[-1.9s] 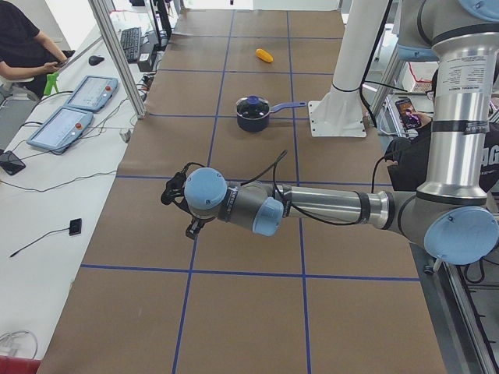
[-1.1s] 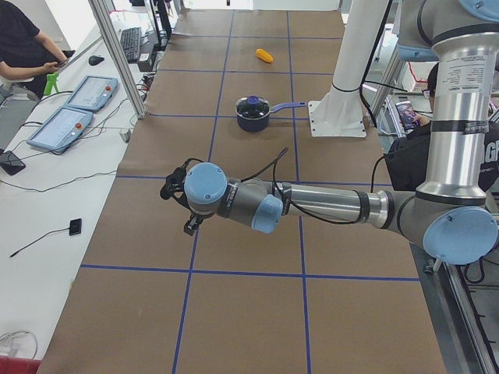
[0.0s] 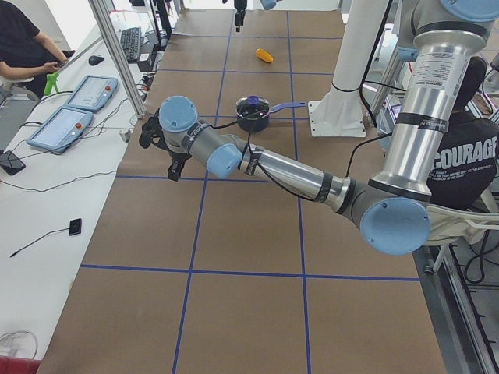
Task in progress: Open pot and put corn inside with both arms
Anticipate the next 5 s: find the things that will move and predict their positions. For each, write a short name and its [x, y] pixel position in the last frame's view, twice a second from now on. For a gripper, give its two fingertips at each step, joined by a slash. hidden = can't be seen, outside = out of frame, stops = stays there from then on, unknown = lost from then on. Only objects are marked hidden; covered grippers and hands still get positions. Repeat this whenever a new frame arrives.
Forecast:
yellow corn cob: [264, 55] [264, 55] [264, 55] [264, 55] [264, 55] [264, 55] [264, 55] [264, 56] [259, 54] [254, 52] [245, 49]
robot's left gripper: [178, 175]/[188, 151] [185, 149]/[192, 127] [192, 127]/[196, 106] [198, 113]/[201, 94] [207, 109]/[209, 91] [211, 107]/[212, 90] [212, 106]/[214, 88] [212, 105]/[214, 87] [213, 104]/[215, 86] [219, 103]/[221, 87] [232, 103]/[234, 88]
robot's right gripper: [239, 33]/[242, 27] [247, 43]/[251, 37] [256, 50]/[259, 43] [263, 54]/[266, 47] [264, 58]/[267, 50] [264, 59]/[267, 52] [264, 60]/[266, 53] [262, 61]/[265, 56] [261, 61]/[262, 57] [253, 55]/[255, 53] [241, 54]/[243, 51]

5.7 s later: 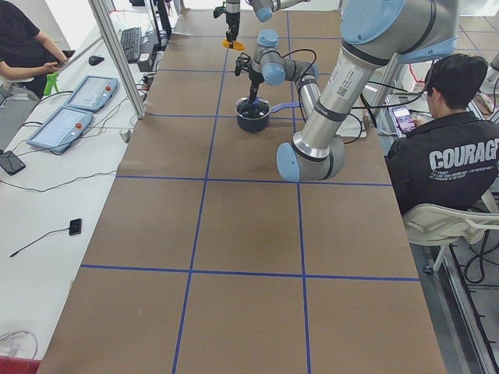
yellow corn cob: [233, 45] [233, 45] [233, 45] [233, 45] [232, 45] [232, 45] [231, 45] [229, 45] [228, 47] [230, 56] [232, 65]
glass lid with blue knob: [253, 106] [253, 106] [253, 106] [253, 106] [253, 106] [253, 106] [252, 106] [249, 104] [246, 108] [241, 127] [237, 147]
robot's left gripper: [250, 103]/[252, 89] [253, 101]/[256, 88] [252, 104]/[256, 92] [250, 106]/[254, 94] [249, 107]/[253, 96] [249, 108]/[253, 97] [249, 107]/[252, 99] [246, 104]/[250, 96] [242, 106]/[247, 97] [239, 124]/[245, 115] [231, 148]/[238, 138]
robot's right gripper: [232, 49]/[234, 47] [231, 49]/[234, 46] [231, 49]/[234, 46] [231, 49]/[234, 46] [231, 49]/[234, 46] [231, 49]/[233, 46] [231, 49]/[233, 46] [229, 49]/[232, 46] [225, 49]/[228, 46] [225, 57]/[229, 54] [229, 69]/[233, 66]

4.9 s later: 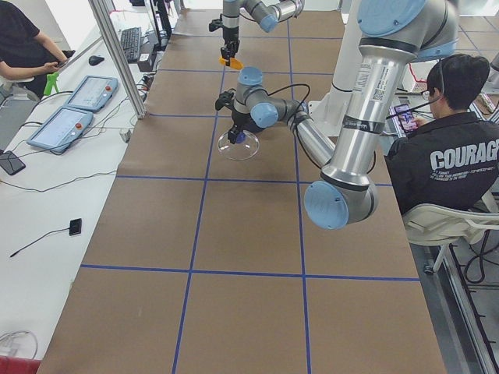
yellow corn cob: [231, 63] [237, 77] [243, 90] [252, 99] [254, 103] [253, 107] [252, 112] stops
glass lid with blue knob: [238, 143] [234, 168] [232, 190] [236, 197] [238, 201] [239, 205] [239, 209] [238, 212] [236, 215] stops
robot's left gripper: [232, 144]/[239, 134] [224, 170]/[232, 160] [225, 190]/[234, 179] [229, 198]/[238, 186] [232, 201]/[240, 190] [233, 204]/[242, 192] [233, 208]/[242, 197] [231, 212]/[240, 200] [230, 214]/[238, 202] [228, 216]/[236, 204] [226, 212]/[238, 197]
robot's right gripper: [228, 67]/[232, 64] [232, 82]/[236, 78] [240, 95]/[244, 91] [251, 104]/[255, 100] [251, 109]/[255, 104] [249, 109]/[253, 104] [238, 103]/[246, 95] [231, 97]/[239, 88] stops

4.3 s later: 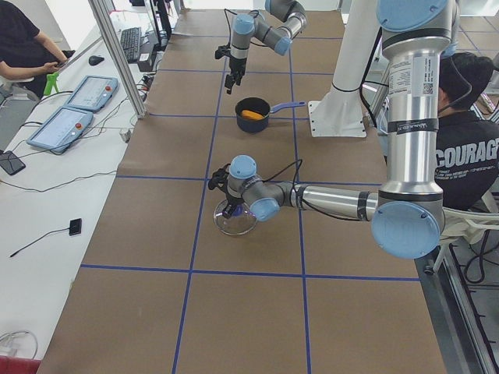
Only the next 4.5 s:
robot's left gripper: [229, 216]/[237, 204] [227, 216]/[236, 203] [225, 208]/[237, 191] [214, 200]/[226, 180] [205, 203]/[218, 183] [190, 215]/[207, 195] [174, 225]/[196, 205] [171, 232]/[193, 211] [171, 233]/[192, 211] [172, 236]/[192, 213]
robot's right gripper: [229, 95]/[238, 87] [229, 95]/[238, 87] [228, 93]/[237, 85] [225, 87]/[233, 79] [220, 65]/[227, 58] [220, 38]/[223, 32] [225, 13]/[226, 8] [232, 4]/outside [234, 3]/outside [235, 4]/outside

